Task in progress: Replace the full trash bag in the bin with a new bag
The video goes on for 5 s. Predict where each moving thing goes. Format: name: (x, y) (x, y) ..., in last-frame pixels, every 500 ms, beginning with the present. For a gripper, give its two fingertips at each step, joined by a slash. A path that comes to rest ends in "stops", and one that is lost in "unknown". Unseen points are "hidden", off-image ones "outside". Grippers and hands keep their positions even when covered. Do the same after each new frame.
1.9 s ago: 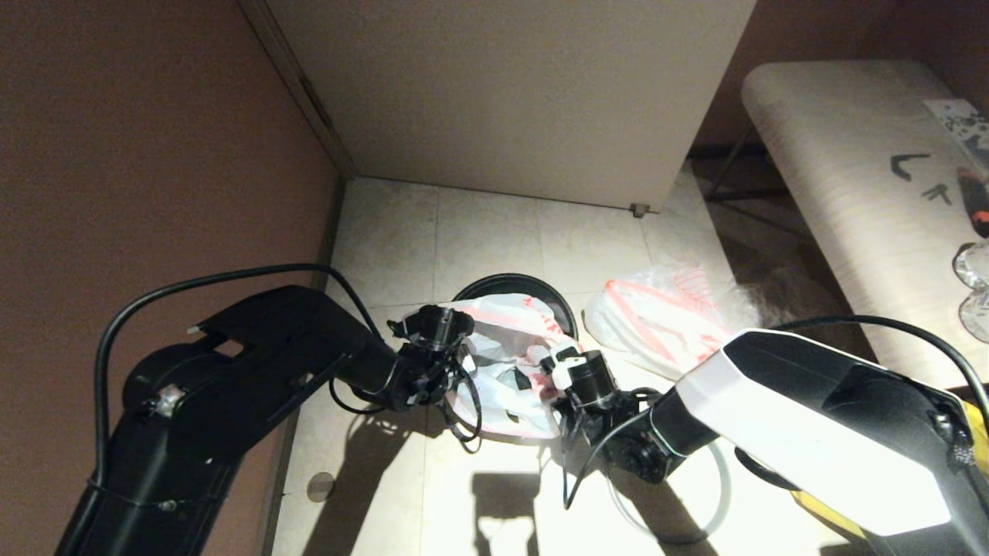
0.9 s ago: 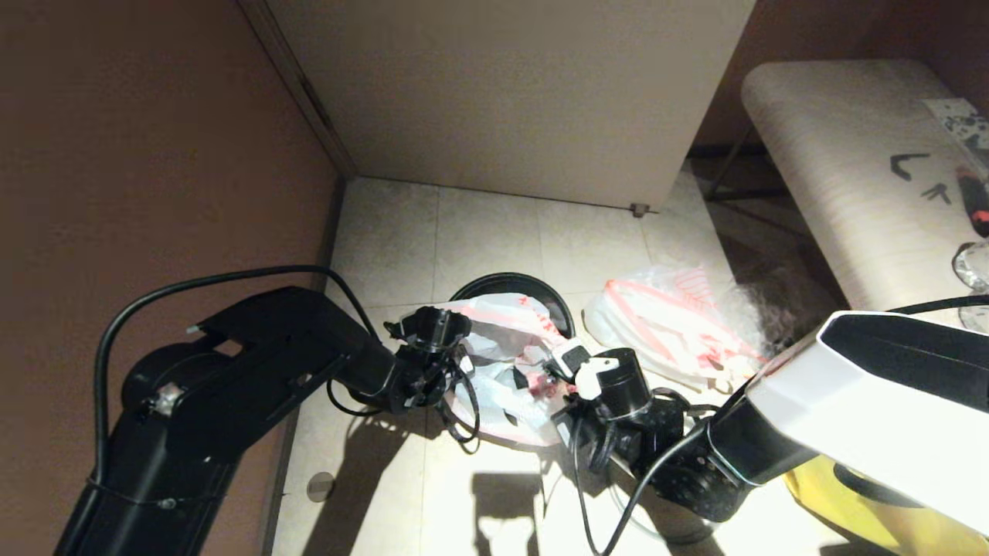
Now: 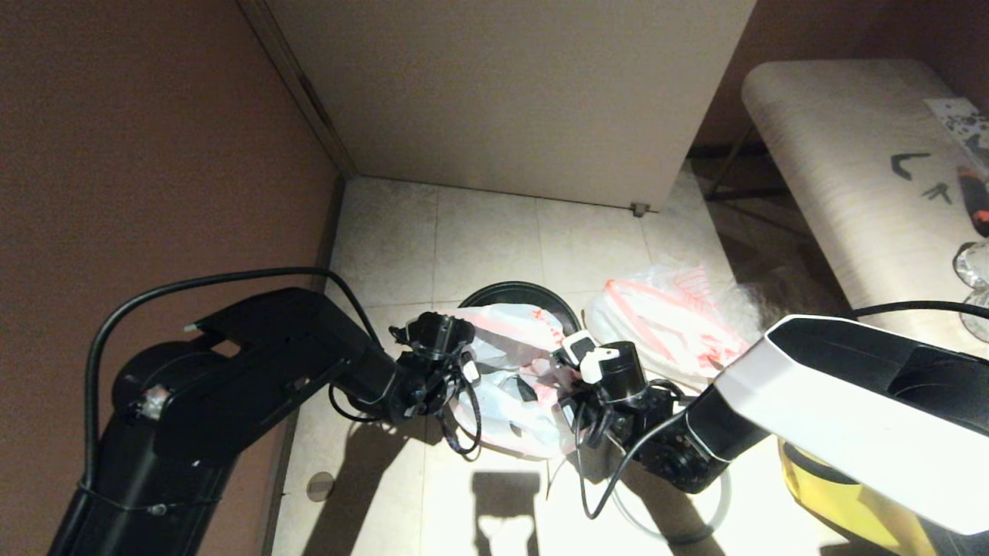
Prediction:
white trash bag with red drawstring: (515, 380) (516, 385) (521, 392) (520, 387) (523, 387) (525, 392) (527, 398) (529, 406) (530, 418) stops
round black trash bin: (516, 358) (518, 362) (522, 369) (518, 370) (518, 376) (520, 385) (522, 393) (525, 401) (529, 409) (530, 411) (534, 416)
robot's left gripper: (450, 374)/(457, 372) (451, 376)/(457, 374) (454, 383)/(460, 381) (452, 386)/(458, 384) (459, 391)/(466, 390) (459, 398)/(465, 397) (467, 410)/(473, 409) (467, 415)/(474, 414) stops
robot's right gripper: (578, 381)/(579, 381) (572, 406)/(573, 406) (558, 394)/(559, 393) (596, 362)/(597, 362) (603, 352)/(604, 352) (616, 341)/(617, 341) (605, 330)/(606, 330) (599, 316)/(600, 315) (578, 319)/(579, 319) (581, 341)/(582, 340) (572, 374)/(573, 373)

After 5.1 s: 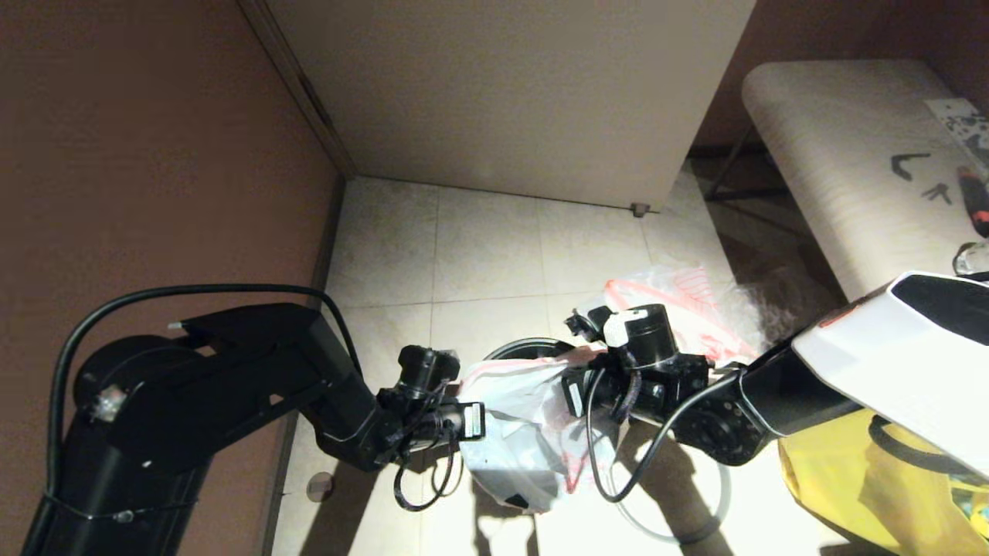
robot's left gripper: (474, 418)/(480, 418) (474, 418)/(480, 418) (475, 420)/(481, 420) (477, 416)/(483, 416) (474, 410)/(481, 411) (471, 400)/(477, 399) (468, 396)/(474, 396) (463, 389)/(469, 388) (442, 391)/(470, 387) (410, 403)/(459, 399) (463, 381)/(466, 381)
robot's right gripper: (567, 370)/(568, 370) (559, 369)/(560, 369) (552, 333)/(553, 333) (565, 328)/(566, 328) (596, 336)/(597, 336) (614, 373)/(615, 373) (621, 382)/(622, 381) (632, 359)/(633, 359) (675, 360)/(677, 360) (711, 386)/(713, 385) (725, 370)/(726, 369)

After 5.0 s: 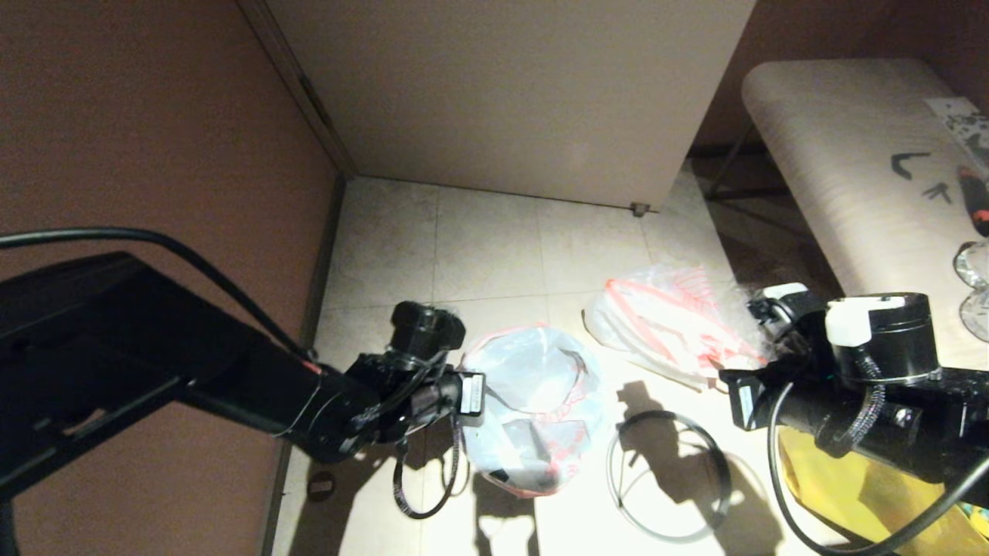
robot's left gripper: (463, 381)/(466, 381) (513, 417)/(514, 417) (534, 394)/(535, 394) (523, 406)/(524, 406) (527, 407)/(528, 407) (497, 380)/(498, 381) (470, 292)/(471, 292) (475, 255)/(476, 255) (479, 246)/(481, 246) (487, 232)/(488, 231) (481, 227)/(482, 227)
robot's right gripper: (725, 370)/(726, 369) (759, 314)/(760, 314) (754, 308)/(755, 308) (771, 287)/(773, 287) (786, 306)/(787, 306) (809, 397)/(811, 397) (774, 460)/(775, 460) (730, 439)/(731, 439) (709, 444)/(726, 436) (714, 455)/(734, 445) (728, 461)/(729, 461)

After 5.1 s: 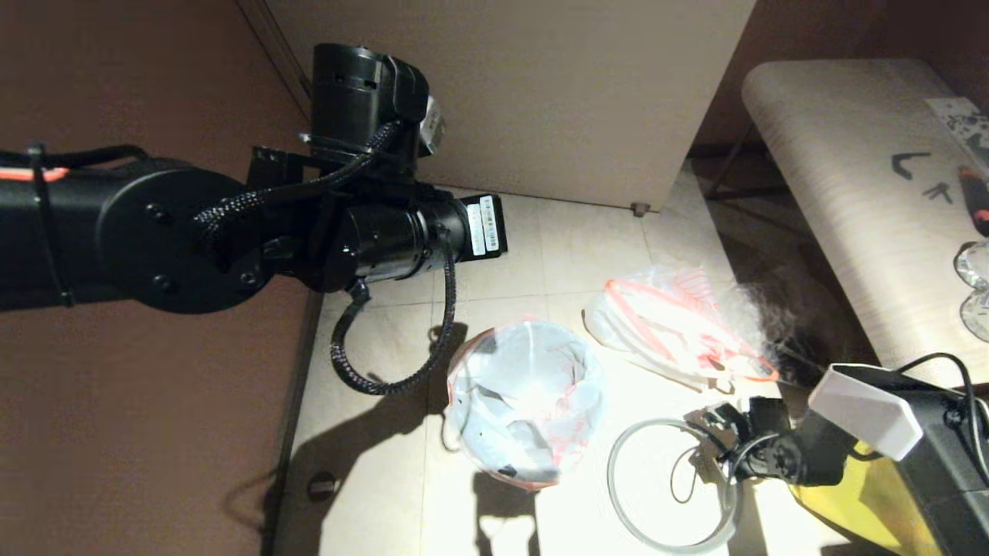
gray bin retaining ring: (672, 486) (687, 431) (666, 347) (589, 349) (536, 393) (532, 397) (535, 392) (528, 392) stops
robot's left gripper: (484, 232)/(485, 232) (463, 260)/(465, 260) (448, 250)/(450, 250) (445, 244)/(446, 244) (442, 243)/(444, 243) (437, 239)/(439, 239) (430, 233)/(432, 233) (431, 234)/(433, 234) (431, 234)/(433, 234) (432, 239)/(434, 239) (424, 324)/(426, 324)
robot's right gripper: (732, 456)/(733, 456) (755, 416)/(755, 415) (766, 319)/(768, 319) (673, 336)/(674, 336) (613, 369)/(614, 369) (610, 384)/(611, 384) (613, 381)/(614, 381) (601, 379)/(602, 379) (598, 379)/(599, 379) (590, 379)/(601, 377) (573, 381)/(617, 375)

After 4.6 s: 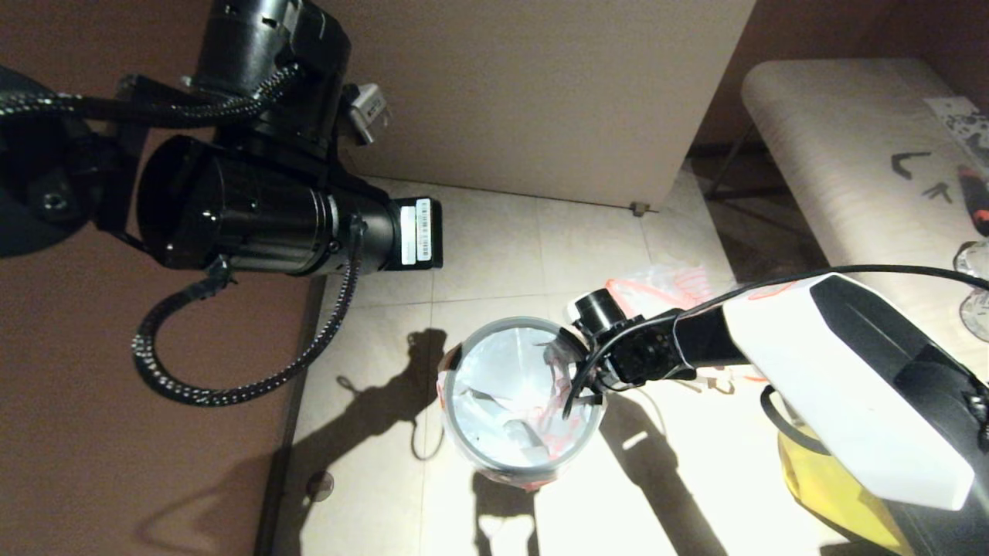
robot's left gripper: (429, 247)/(431, 247) (425, 337)/(427, 337) (456, 353)/(457, 352) (457, 395)/(458, 395) (456, 400)/(457, 400) (458, 318)/(459, 318) (389, 266)/(390, 265) (301, 244)/(303, 243) (157, 255)/(160, 255) outside outside
robot's right gripper: (584, 379)/(602, 376) (574, 382)/(622, 377) (570, 363)/(594, 364) (575, 372)/(576, 372) (579, 376)/(580, 376) (624, 341)/(625, 341) (761, 300)/(762, 299) (856, 308)/(858, 308) (969, 366)/(971, 366) outside outside

